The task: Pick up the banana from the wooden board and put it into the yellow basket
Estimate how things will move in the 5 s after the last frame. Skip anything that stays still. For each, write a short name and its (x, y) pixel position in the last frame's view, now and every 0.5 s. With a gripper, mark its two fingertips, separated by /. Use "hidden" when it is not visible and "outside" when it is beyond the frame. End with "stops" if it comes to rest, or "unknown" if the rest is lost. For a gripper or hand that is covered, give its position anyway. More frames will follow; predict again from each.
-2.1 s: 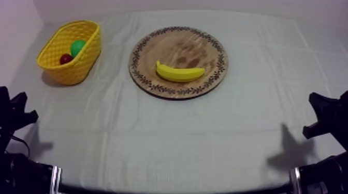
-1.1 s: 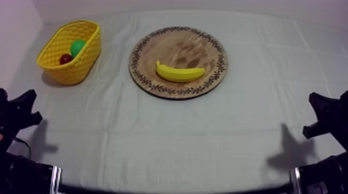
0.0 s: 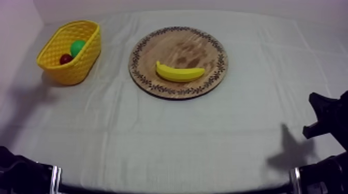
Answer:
robot's left gripper: outside outside outside outside (175, 9)/(175, 9) (165, 19)/(167, 24) (152, 15)/(160, 43) (157, 24)/(162, 52) (163, 41)/(168, 68) (166, 59)/(170, 82) (168, 61)/(170, 80)

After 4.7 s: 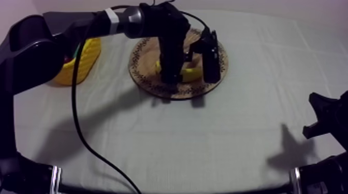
yellow banana: (180, 73) (177, 65) (173, 57) (131, 38) (89, 20) (60, 19) (56, 13) (60, 24) (67, 42) (73, 51) (75, 52)
robot's left gripper: (168, 59)/(172, 82) (168, 64)/(169, 78) (166, 56)/(168, 67) (135, 22)/(140, 34) (82, 23)/(89, 33) (52, 20)/(62, 27) (48, 11)/(60, 12) (57, 25)/(69, 26) (57, 33)/(69, 33) (52, 29)/(73, 29) (50, 13)/(59, 13)

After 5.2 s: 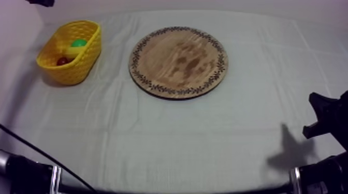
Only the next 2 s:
robot's left gripper: (46, 4)/(48, 4) (16, 1)/(16, 1) (5, 50)/(5, 50) (18, 87)/(18, 87) (30, 97)/(31, 97)

